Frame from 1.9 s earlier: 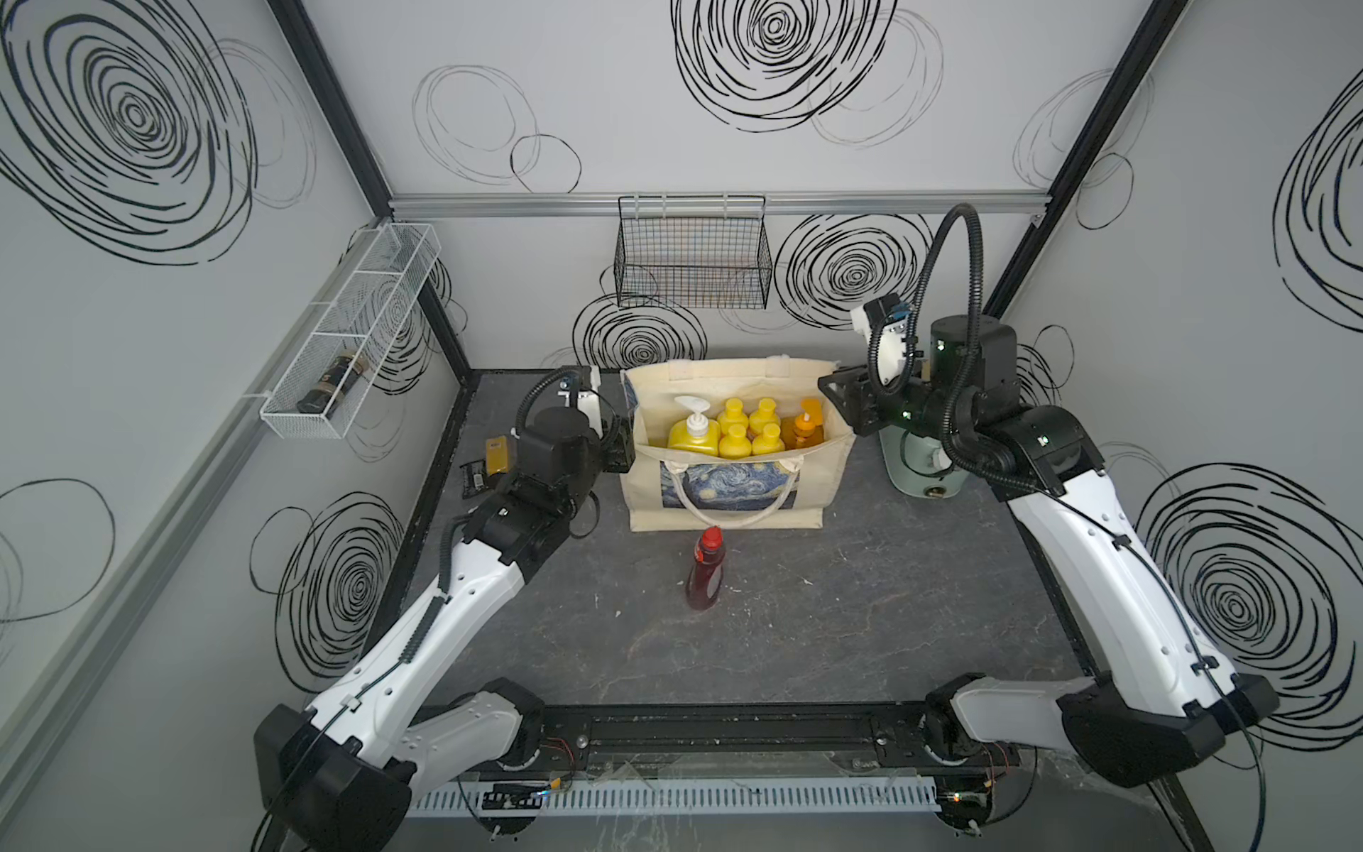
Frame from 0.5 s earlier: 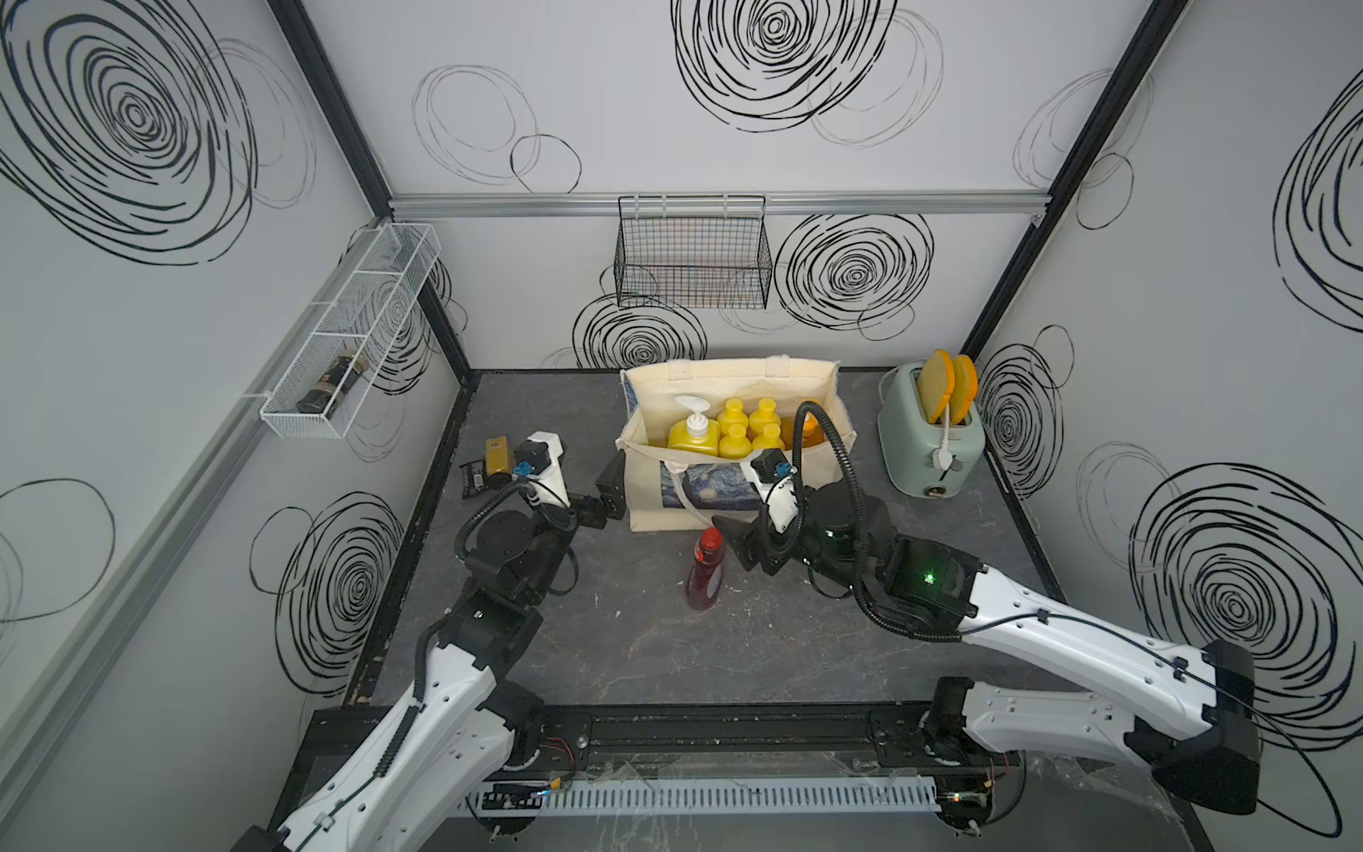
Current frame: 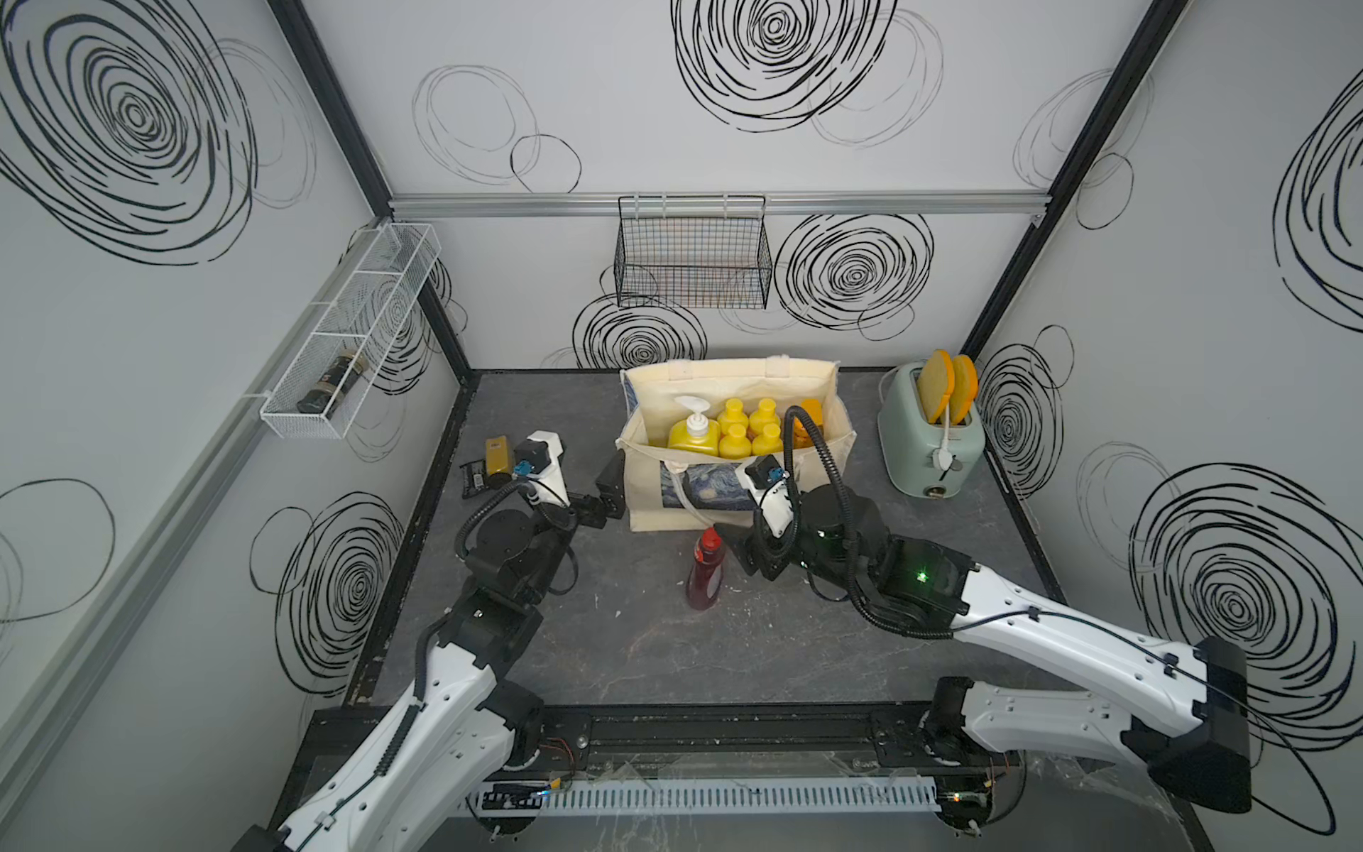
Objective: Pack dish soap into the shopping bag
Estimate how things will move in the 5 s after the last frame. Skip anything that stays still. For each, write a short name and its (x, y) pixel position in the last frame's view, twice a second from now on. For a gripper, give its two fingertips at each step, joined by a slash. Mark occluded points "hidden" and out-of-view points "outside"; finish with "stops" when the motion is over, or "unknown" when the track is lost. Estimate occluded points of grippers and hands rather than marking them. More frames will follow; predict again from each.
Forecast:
left gripper: (624, 454)/(598, 486) (630, 454)/(605, 481) (633, 452)/(607, 481) (638, 452)/(612, 478) (640, 452)/(614, 477) (641, 452)/(615, 477) (643, 440)/(619, 465) (644, 428)/(621, 452) (639, 429)/(621, 442) (629, 440)/(622, 440) (627, 442)/(620, 442)
right gripper: (713, 524)/(737, 524) (705, 547)/(726, 530) (701, 552)/(720, 532) (698, 554)/(717, 535) (695, 555)/(714, 536) (691, 560)/(710, 540) (694, 566)/(713, 547) stops

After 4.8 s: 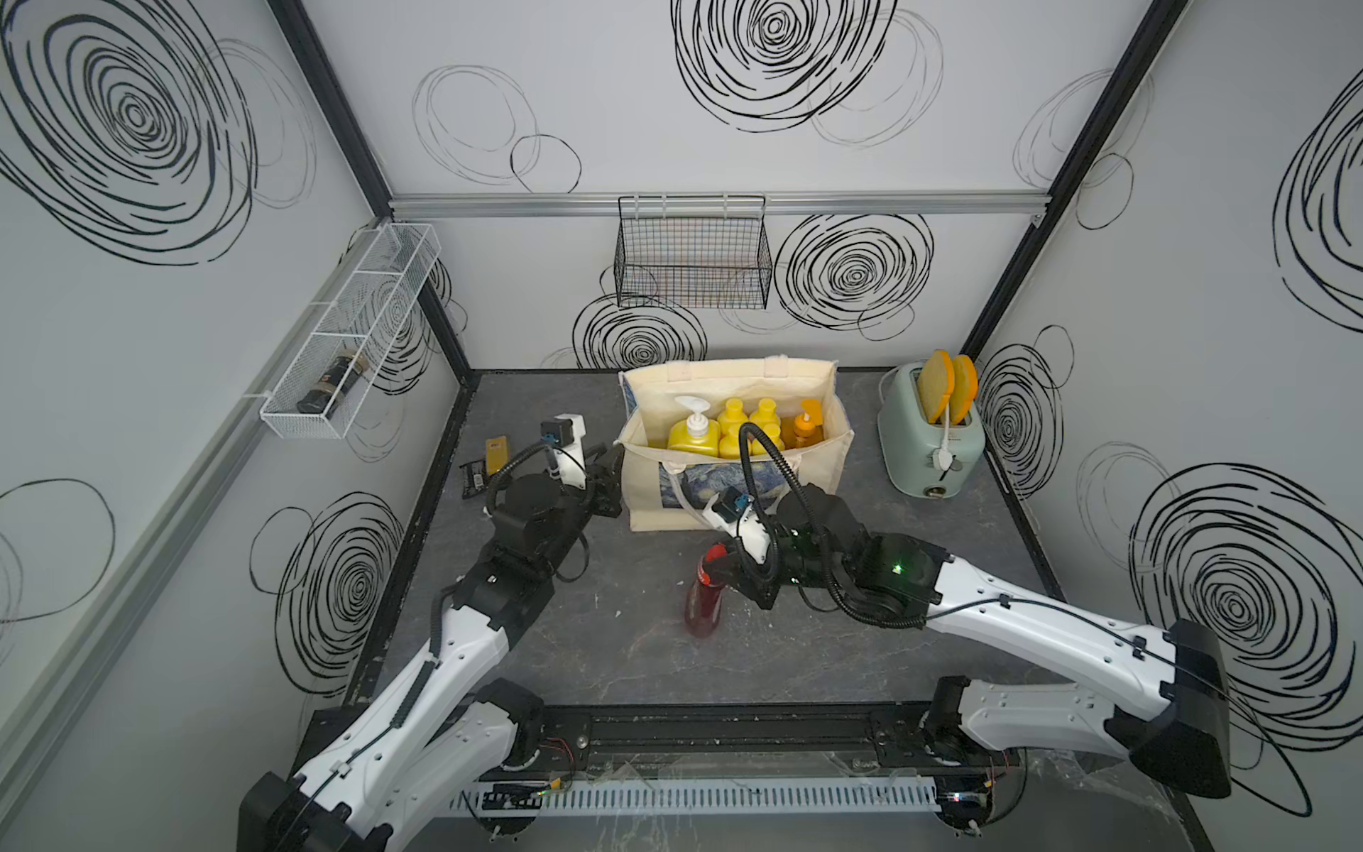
red dish soap bottle: (707, 592) (698, 589) (696, 572) (689, 540) (675, 498) (669, 433) (652, 404) (647, 395) (663, 382) (662, 391) (655, 407)
right gripper: (705, 569)/(722, 552) (698, 562)/(717, 541) (701, 545)/(717, 525) (694, 514)/(710, 495) (678, 473)/(696, 452) (673, 402)/(692, 385) (658, 373)/(675, 357) (656, 366)/(673, 348) (671, 352)/(688, 335) (665, 358)/(682, 341) (650, 376)/(667, 361)

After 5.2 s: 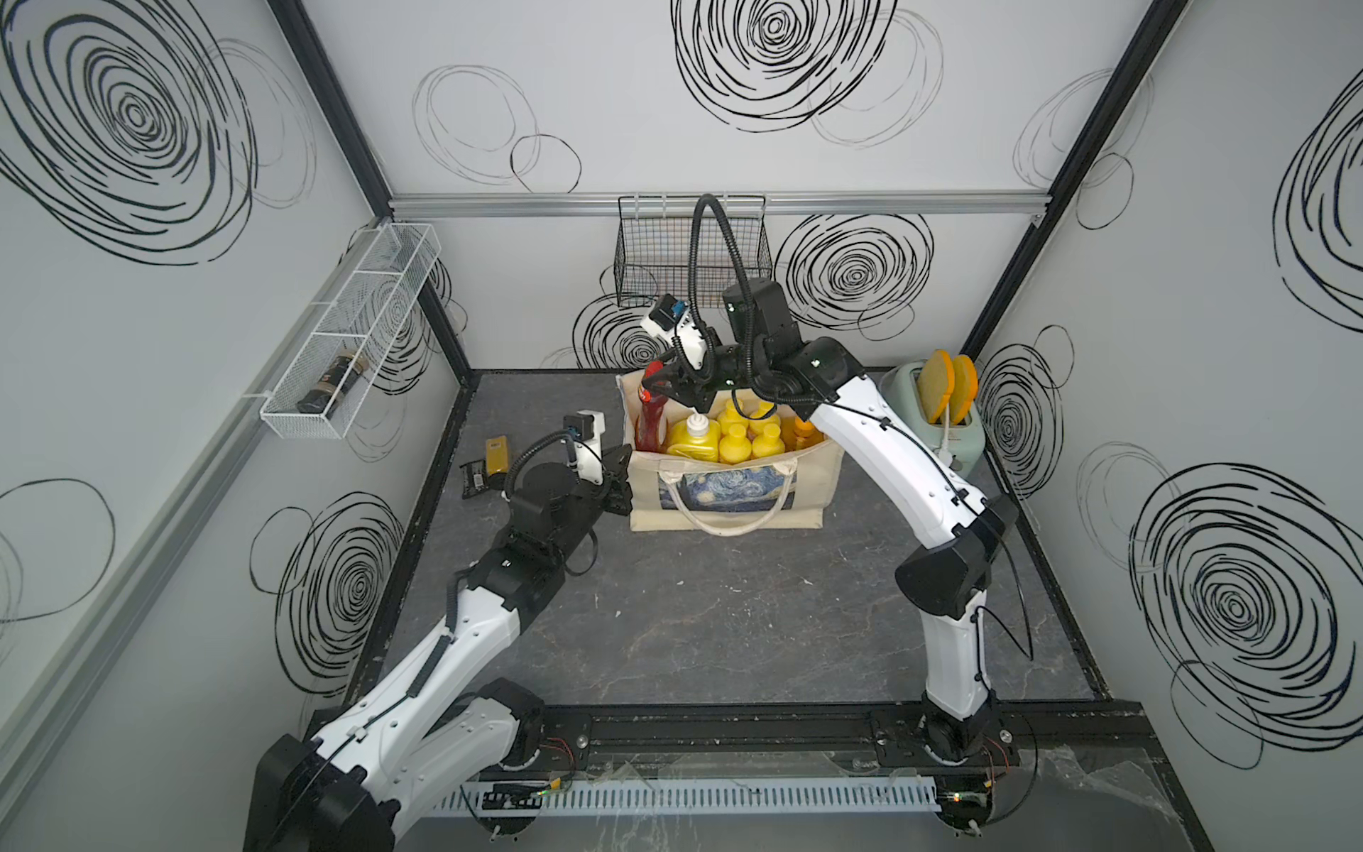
red dish soap bottle: (652, 413) (650, 437) (650, 454) (650, 458) stops
left gripper: (633, 445)/(628, 447) (634, 445)/(630, 447) (635, 445)/(630, 447) (635, 445)/(630, 447) (637, 445)/(633, 447) (637, 445)/(633, 447) (637, 445)/(633, 447) (637, 445)/(633, 447) (637, 447)/(633, 449) (650, 424)/(626, 441) (645, 364)/(624, 381)
right gripper: (643, 383)/(660, 371) (639, 414)/(656, 400) (637, 432)/(654, 417) (633, 435)/(650, 422) (637, 445)/(654, 432) (645, 445)/(662, 432) (639, 441)/(658, 428) (637, 441)/(660, 426) (643, 411)/(671, 400) (807, 371)/(826, 383) (848, 371)/(863, 386)

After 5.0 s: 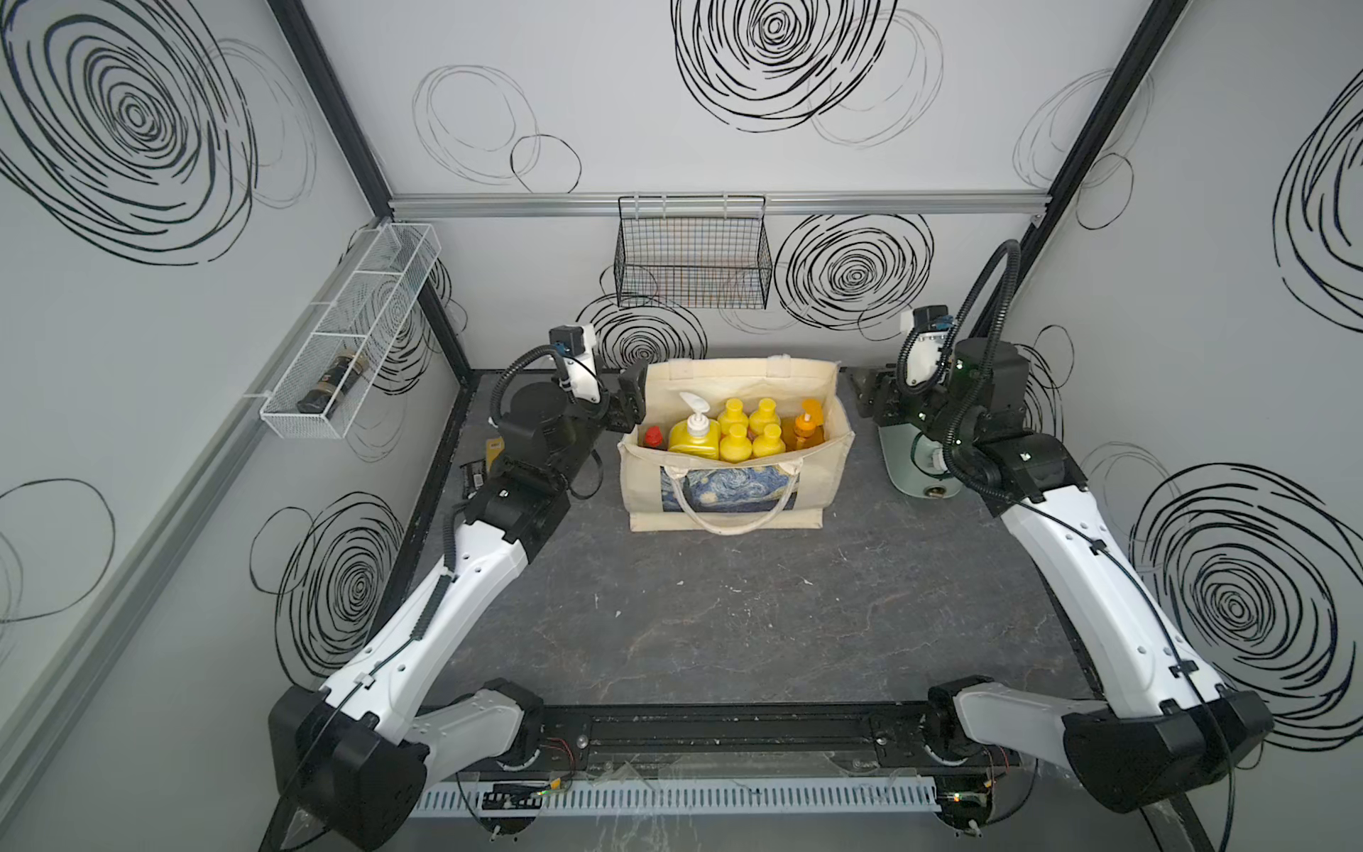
left gripper: (645, 364)/(624, 381) (641, 437)/(628, 441) (645, 432)/(633, 441) (647, 383)/(633, 390) (644, 396)/(631, 399) (640, 394)/(631, 396) (648, 390)/(634, 396) (638, 398)/(629, 398) (637, 397)/(630, 394) (632, 405)/(626, 402) (627, 403)/(614, 412)
right gripper: (848, 371)/(863, 386) (811, 398)/(824, 403) (814, 403)/(826, 407) (820, 394)/(833, 396) (823, 394)/(834, 394) (826, 394)/(833, 394) (828, 392)/(834, 394) (828, 392)/(835, 394) (832, 392)/(839, 394) (836, 395)/(842, 397) (846, 379)/(855, 390)

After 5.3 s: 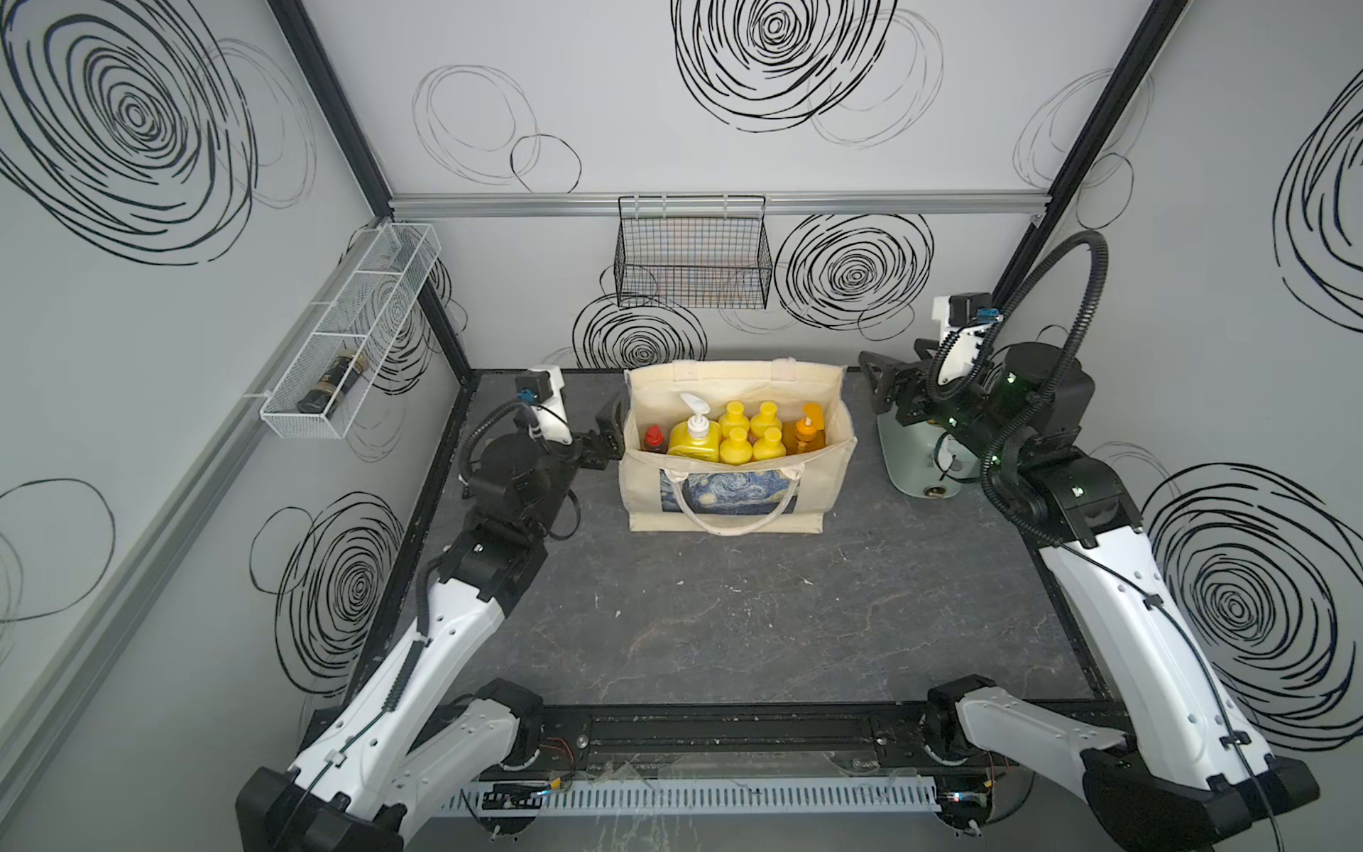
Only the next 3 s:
left gripper: (622, 394)/(598, 422) (599, 441)/(580, 477) (581, 470)/(568, 507) (567, 487)/(560, 521) (571, 499)/(565, 531) (581, 485)/(573, 517) (585, 481)/(577, 515)
right gripper: (858, 354)/(873, 377) (898, 390)/(899, 424) (910, 427)/(905, 466) (904, 463)/(898, 504) (886, 486)/(883, 525) (878, 489)/(876, 526) (871, 483)/(868, 519)

